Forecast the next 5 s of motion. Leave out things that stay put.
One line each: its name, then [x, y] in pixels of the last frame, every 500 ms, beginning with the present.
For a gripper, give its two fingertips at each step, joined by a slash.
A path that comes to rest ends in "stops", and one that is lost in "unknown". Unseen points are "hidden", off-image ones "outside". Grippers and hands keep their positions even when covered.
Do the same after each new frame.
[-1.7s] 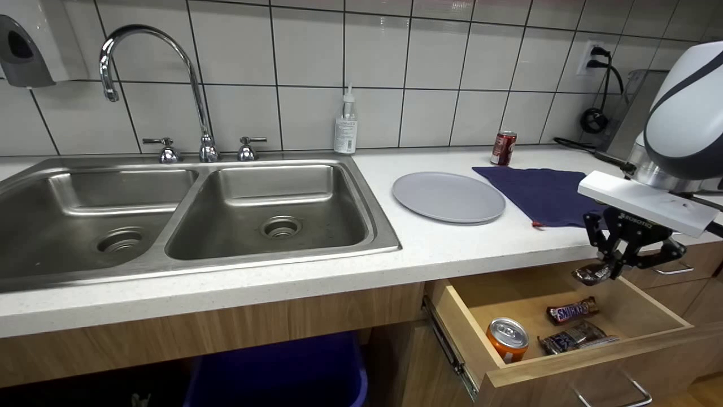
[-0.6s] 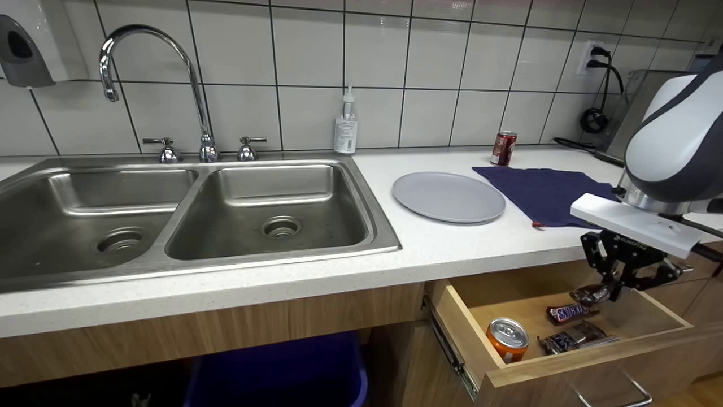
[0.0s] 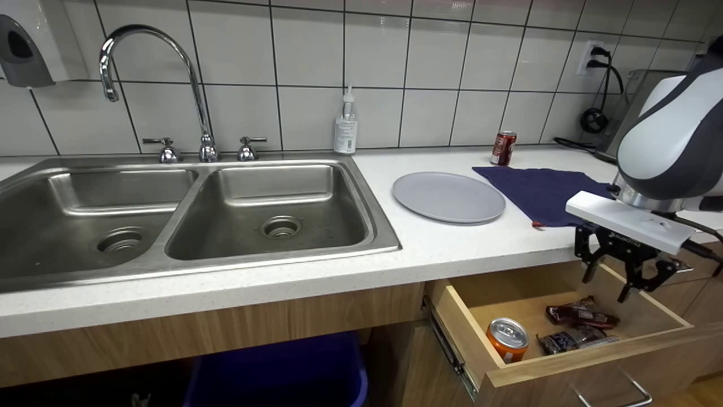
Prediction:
gripper: [621, 299]/[588, 282] [631, 302]/[573, 274] [644, 303]/[580, 278] [673, 302]/[600, 286] [693, 307]/[619, 298] [706, 317]/[633, 313] [716, 328]/[645, 329] outside/[658, 353] [722, 345]/[660, 358] stops

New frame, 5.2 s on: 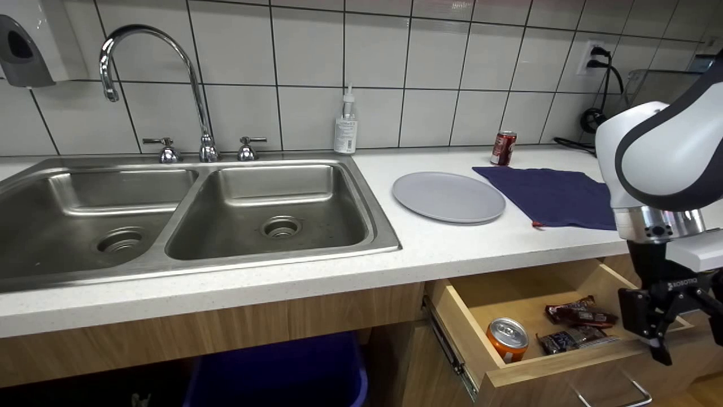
brown-wrapped candy bar: [592, 319] [588, 315] [583, 310] [577, 305] [571, 299] [565, 295] [557, 288] [548, 283] [540, 276] hidden hidden
wooden drawer with metal handle: [568, 337] [564, 333] [560, 329] [553, 324] [545, 318] [540, 313] [533, 307] [526, 300] [519, 293] [513, 287] [510, 285]
orange soda can: [506, 341] [502, 337] [499, 332] [494, 325] [488, 316] [484, 310] [478, 303] [472, 295] [465, 286] [461, 279] [459, 276]
Snickers bar: [572, 310] [568, 306] [564, 302] [559, 297] [554, 292] [549, 289] [543, 283] [536, 278] [528, 272] hidden hidden
black snack packet: [573, 339] [569, 335] [564, 331] [558, 325] [553, 319] [547, 313] [540, 306] [535, 302] hidden hidden hidden
gripper: [722, 346]/[666, 363] [721, 345]/[666, 361] [716, 335]/[661, 352] [702, 326]/[647, 341] [692, 321]/[639, 336] [680, 317]/[628, 330] [670, 317]/[617, 327] [658, 311]/[605, 319] [642, 302]/[591, 308] [629, 292]/[580, 298] [625, 289]/[576, 295]

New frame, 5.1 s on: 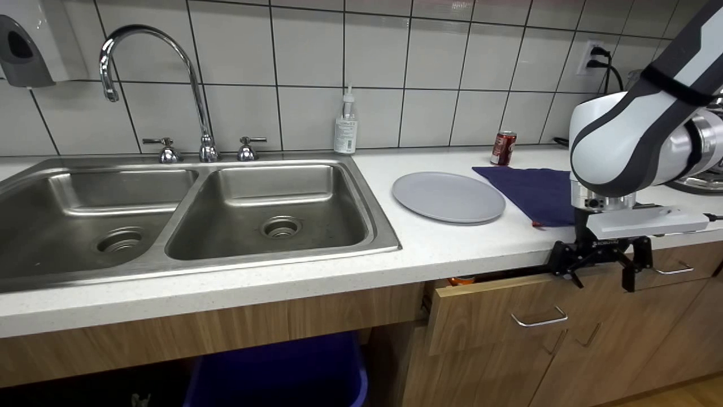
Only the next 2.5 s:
gripper: [625, 289]/[576, 295] [625, 289]/[576, 295] [619, 283]/[576, 292] [622, 271]/[583, 282] [633, 258]/[593, 269] [638, 242]/[598, 252]

